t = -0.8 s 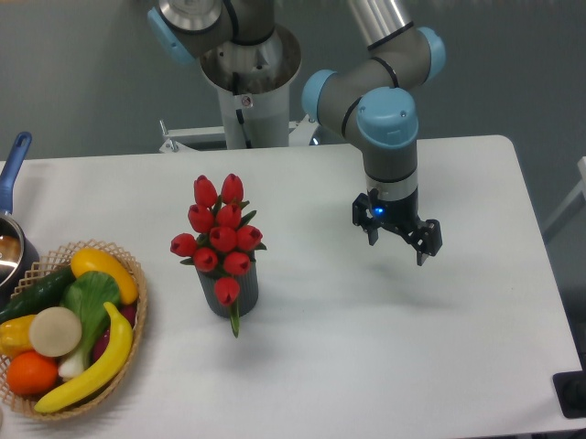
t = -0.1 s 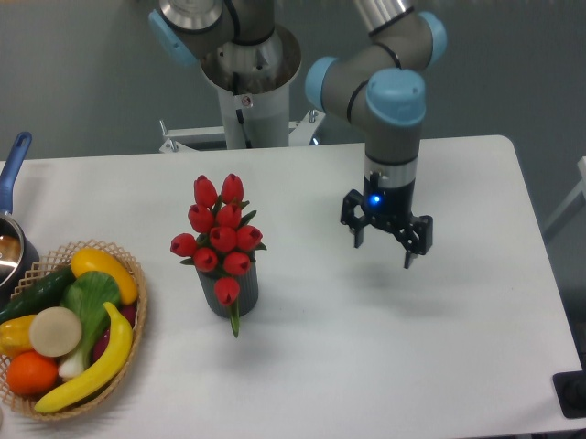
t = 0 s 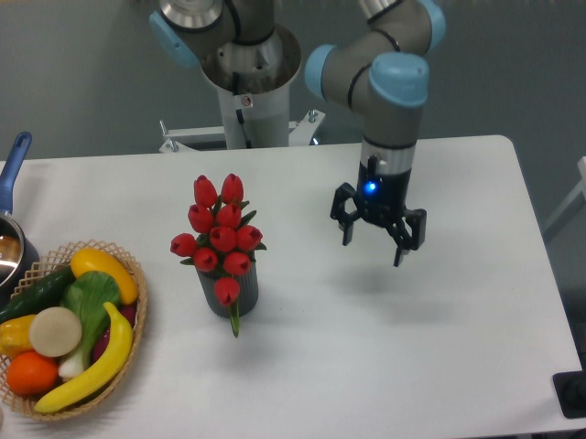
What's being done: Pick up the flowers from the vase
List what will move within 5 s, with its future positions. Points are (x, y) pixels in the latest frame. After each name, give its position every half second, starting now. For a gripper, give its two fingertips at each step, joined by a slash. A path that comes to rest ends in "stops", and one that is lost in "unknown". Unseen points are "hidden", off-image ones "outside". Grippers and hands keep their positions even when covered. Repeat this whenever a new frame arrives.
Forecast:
red tulip bouquet: (222, 242) (222, 242) (222, 242) (221, 242) (215, 243) (208, 233) (213, 214) (249, 195) (297, 177) (357, 177) (410, 239)
gripper: (390, 257)/(344, 238) (347, 244)/(298, 220) (295, 231)/(249, 202) (250, 262)/(211, 225) (223, 272)/(194, 239) (207, 252)/(207, 252) (211, 233)/(211, 233) (224, 220)/(224, 220) (242, 211)/(242, 211) (322, 209)/(322, 209) (419, 260)/(419, 260)

